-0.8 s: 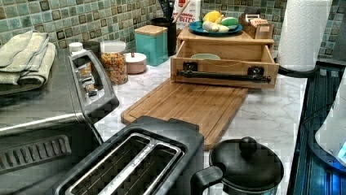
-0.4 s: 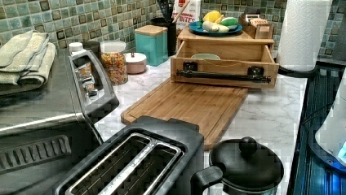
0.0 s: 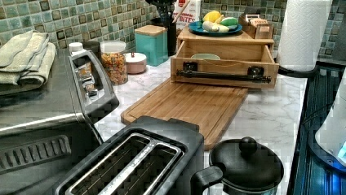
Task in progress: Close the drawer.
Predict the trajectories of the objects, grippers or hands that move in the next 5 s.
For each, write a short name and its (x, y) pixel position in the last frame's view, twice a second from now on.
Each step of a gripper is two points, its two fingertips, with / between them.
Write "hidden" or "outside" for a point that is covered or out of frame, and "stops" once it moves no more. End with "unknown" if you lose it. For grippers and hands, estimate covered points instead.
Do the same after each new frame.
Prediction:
black robot gripper: (166, 26)/(169, 24) (173, 41)/(175, 39) (180, 57)/(182, 54) (187, 72)/(189, 69) (196, 85)/(198, 82) (210, 98)/(212, 95) (210, 98)/(212, 96) (215, 97)/(217, 95) (218, 94)/(220, 92) (219, 90)/(221, 88) (219, 81)/(221, 79)

